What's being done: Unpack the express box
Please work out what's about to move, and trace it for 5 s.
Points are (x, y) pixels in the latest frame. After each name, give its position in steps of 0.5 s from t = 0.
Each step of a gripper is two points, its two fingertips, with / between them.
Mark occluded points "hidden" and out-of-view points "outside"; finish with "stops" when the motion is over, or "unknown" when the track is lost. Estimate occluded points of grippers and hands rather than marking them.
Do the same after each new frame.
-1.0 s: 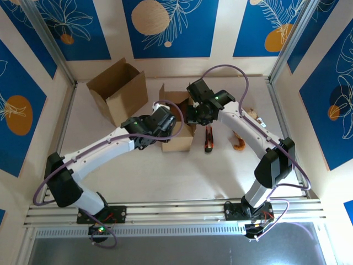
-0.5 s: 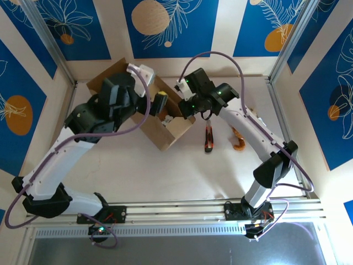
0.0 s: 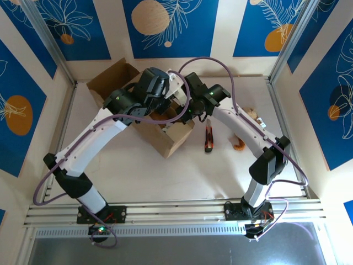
open cardboard box: (161, 123) (161, 124) (162, 125) (162, 127) (163, 129) (163, 130) (160, 134) stops
tan plush bear: (159, 121) (160, 123) (161, 125) (161, 127) (160, 128) (160, 129) (157, 133) (157, 133) (158, 134) (156, 133) (155, 132)
robot's left gripper: (162, 89)/(167, 94) (149, 99)/(160, 109) (144, 101)/(161, 116) (141, 103)/(157, 117) (144, 104)/(149, 107) (144, 105)/(145, 106) (146, 109)/(146, 109) (148, 109)/(149, 110) (149, 111)/(150, 112) (149, 111)/(150, 112) (146, 110)/(147, 110)
robot's right gripper: (181, 115)/(181, 114) (182, 114)/(182, 114) (182, 115)/(183, 115) (182, 119)/(182, 118) (179, 119)/(179, 119) (181, 122)/(181, 122) (186, 125)/(196, 115) (170, 140)/(170, 140) (165, 137)/(165, 137) (157, 140)/(168, 130) (152, 136)/(157, 133)

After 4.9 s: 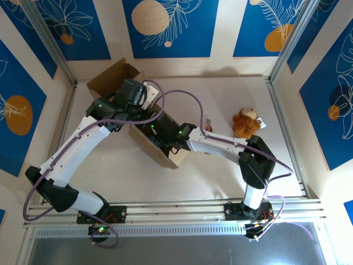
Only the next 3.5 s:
open cardboard box: (158, 135) (159, 136) (158, 136) (154, 134) (153, 133) (152, 132) stops
tan plush bear: (155, 132) (158, 129) (187, 101) (225, 71) (227, 83) (228, 94) (229, 100) (229, 100)
robot's left gripper: (147, 110)/(147, 111) (143, 112)/(143, 112) (135, 114)/(135, 114) (125, 118)/(126, 118) (112, 116)/(129, 117) (101, 105)/(125, 105) (80, 109)/(103, 104) (93, 128)/(112, 125)
robot's right gripper: (150, 139)/(160, 131) (160, 137)/(161, 136) (180, 113)/(181, 112) (238, 63)/(240, 63) (232, 85)/(233, 85) (224, 91)/(240, 98) (231, 92)/(253, 94) (229, 128)/(248, 130)

